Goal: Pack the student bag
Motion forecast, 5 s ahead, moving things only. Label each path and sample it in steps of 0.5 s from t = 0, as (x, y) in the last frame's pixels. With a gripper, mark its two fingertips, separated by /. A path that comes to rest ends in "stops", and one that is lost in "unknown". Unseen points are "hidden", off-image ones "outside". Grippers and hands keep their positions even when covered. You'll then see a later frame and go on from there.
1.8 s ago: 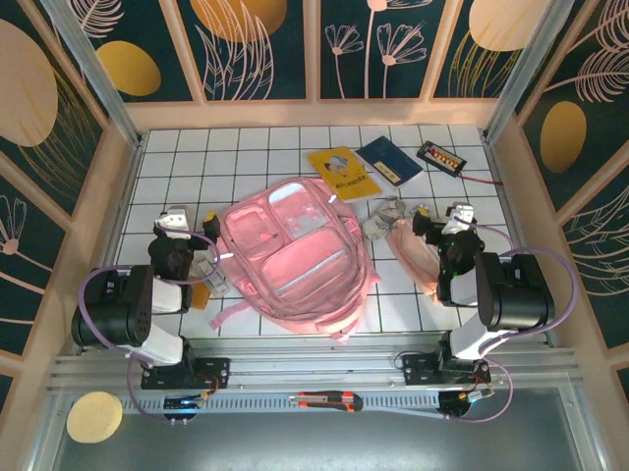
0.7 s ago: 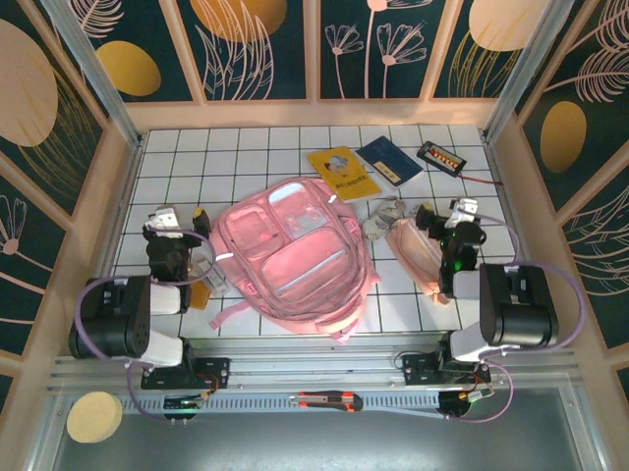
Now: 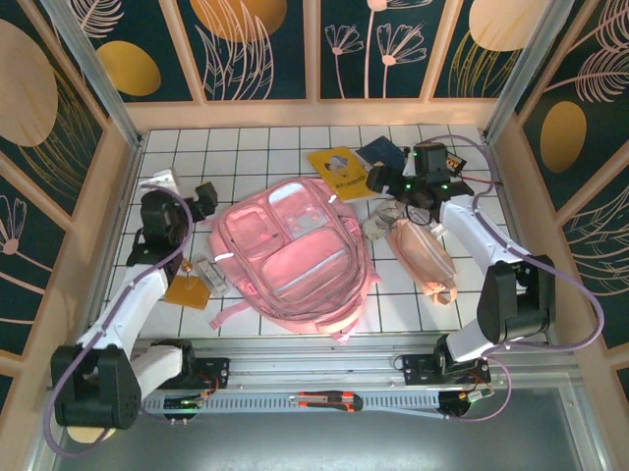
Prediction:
pink backpack: (293, 254) (293, 254) (293, 254) (293, 254) (293, 255) (288, 253) (285, 251) (283, 251) (279, 247) (279, 238) (285, 228)
yellow book: (344, 174) (344, 174) (344, 174) (344, 174) (344, 174) (343, 174) (342, 173) (343, 173) (342, 172) (340, 165) (337, 156)
robot's left gripper: (169, 196)/(204, 186) (245, 216)/(277, 218) (309, 242)/(336, 262) (322, 263)/(341, 280) (332, 273)/(332, 274) (311, 245)/(311, 246) (302, 236)/(302, 237) (303, 232)/(316, 253) (268, 245)/(296, 254) (239, 282)/(268, 277) (242, 281)/(270, 275)
robot's right gripper: (372, 180)/(398, 190) (350, 208)/(374, 218) (356, 231)/(377, 240) (359, 239)/(379, 249) (359, 236)/(378, 245) (358, 204)/(377, 203) (354, 211)/(370, 206) (341, 243)/(361, 254) (338, 262)/(349, 268) (347, 235)/(349, 236) (354, 208)/(360, 211)

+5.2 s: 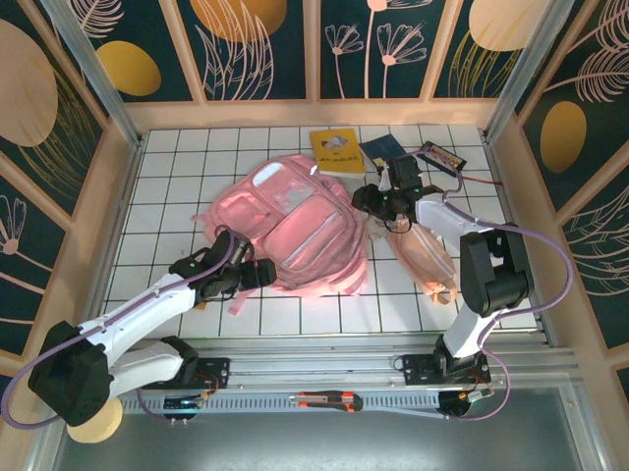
robot's left gripper: (242, 279)/(270, 273) (247, 278)/(272, 272) (256, 286)/(276, 278) (257, 291)/(270, 279) (260, 288)/(271, 277) (261, 287)/(272, 276) (262, 279)/(275, 271) (262, 276)/(280, 270) (266, 271)/(283, 265) (258, 279)/(276, 274) (263, 276)/(278, 272)
robot's right gripper: (354, 203)/(365, 208) (346, 227)/(362, 235) (345, 235)/(360, 243) (344, 236)/(359, 243) (341, 242)/(356, 248) (342, 256)/(360, 263) (348, 258)/(350, 258) (347, 252)/(348, 253) stops

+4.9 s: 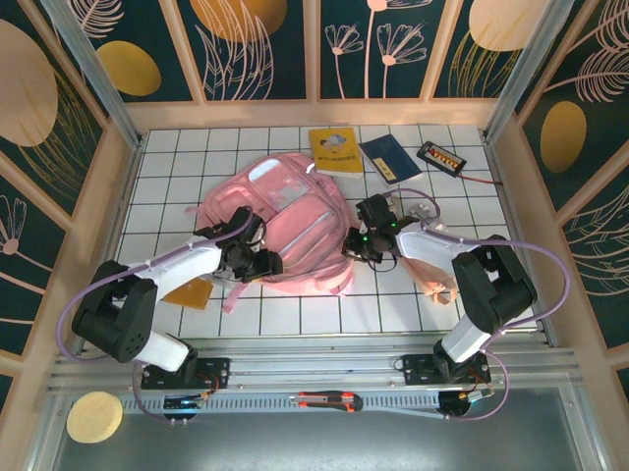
pink backpack: (278, 223) (278, 223) (278, 223) (290, 198) (298, 181) (298, 185) (293, 189) (284, 199) (282, 205) (282, 219) (282, 229)
robot's left gripper: (263, 276)/(278, 272) (266, 278)/(276, 275) (269, 277)/(270, 276) (254, 215)/(254, 215) (240, 214)/(240, 214) (233, 226)/(234, 226) (212, 157)/(241, 160) (289, 169)/(309, 180) (299, 193)/(309, 198) (292, 209)/(307, 216) (305, 137)/(322, 135)
robot's right gripper: (345, 253)/(347, 254) (345, 253)/(347, 254) (345, 252)/(347, 253) (344, 193)/(346, 194) (353, 163)/(355, 164) (351, 160)/(353, 161) (344, 172)/(345, 173) (333, 187)/(334, 188) (332, 198)/(333, 199) (336, 218)/(352, 225) (372, 165)/(384, 179)

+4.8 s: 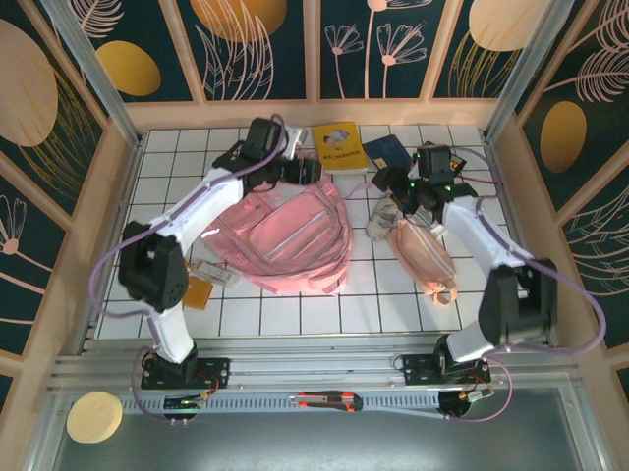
yellow book: (339, 147) (337, 146) (335, 146) (334, 145) (332, 145) (330, 144) (329, 146) (334, 153) (350, 163) (356, 171) (362, 180)
dark blue notebook: (391, 159) (391, 159) (391, 159) (391, 159) (391, 159) (391, 159) (392, 159) (400, 163) (418, 172) (421, 175) (425, 178)
robot's left gripper: (299, 169)/(318, 171) (312, 132)/(327, 126) (311, 143)/(324, 135) (292, 161)/(309, 158) (266, 165)/(287, 165) (235, 216)/(259, 216) (236, 230)/(254, 218) (244, 216)/(258, 203) (248, 197)/(261, 185) (253, 198)/(267, 187) (252, 199)/(266, 188)
robot's right gripper: (374, 183)/(388, 196) (367, 156)/(378, 168) (358, 152)/(368, 162) (346, 155)/(357, 163) (340, 154)/(352, 162) (342, 157)/(351, 162) (345, 161)/(348, 162) (350, 174)/(350, 174) (359, 166)/(359, 166) (360, 150)/(361, 151) (348, 125)/(350, 127)

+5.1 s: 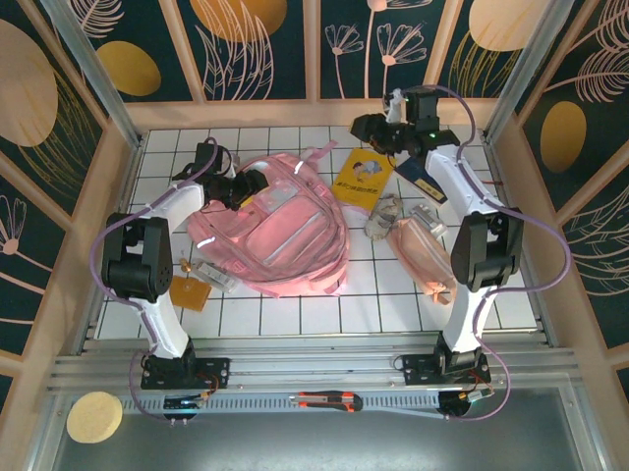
yellow book: (362, 180) (361, 180) (360, 180) (353, 181) (348, 182) (345, 183) (341, 174) (333, 154) (317, 162) (298, 189) (291, 220)
robot's left gripper: (252, 198)/(266, 186) (269, 176)/(284, 165) (305, 154)/(320, 147) (313, 163)/(327, 156) (307, 170)/(323, 164) (308, 172)/(324, 167) (305, 170)/(323, 165) (269, 149)/(291, 144) (223, 205)/(250, 199) (250, 236)/(263, 221) (259, 232)/(267, 217)
robot's right gripper: (350, 130)/(359, 137) (379, 175)/(392, 185) (376, 177)/(386, 183) (377, 179)/(377, 179) (363, 176)/(369, 180) (358, 181)/(361, 184) (362, 177)/(362, 177) (358, 139)/(358, 139) (306, 170)/(307, 170) (299, 184)/(299, 184) (299, 210)/(299, 210)

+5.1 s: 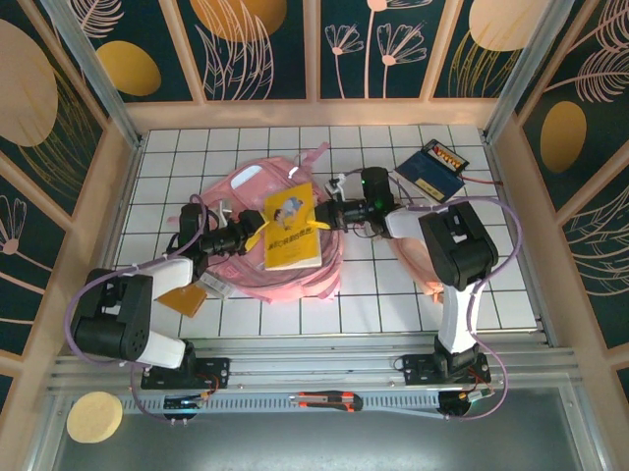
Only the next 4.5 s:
yellow book: (292, 227) (295, 232) (294, 232) (295, 231) (299, 231) (304, 222) (309, 196) (319, 189) (330, 186) (368, 184)
robot's left gripper: (260, 234)/(267, 220) (267, 237)/(275, 224) (267, 240)/(277, 231) (270, 240)/(279, 232) (282, 233)/(289, 228) (291, 223)/(293, 221) (298, 190)/(298, 187) (297, 192)/(298, 190) (285, 194)/(294, 188) (267, 222)/(287, 222)
robot's right gripper: (306, 220)/(306, 220) (313, 223)/(317, 226) (319, 223)/(330, 226) (307, 226)/(318, 229) (309, 226)/(319, 229) (309, 219)/(326, 228) (312, 199)/(323, 208) (316, 192)/(319, 196) (339, 190)/(341, 191) (375, 186)/(378, 187)

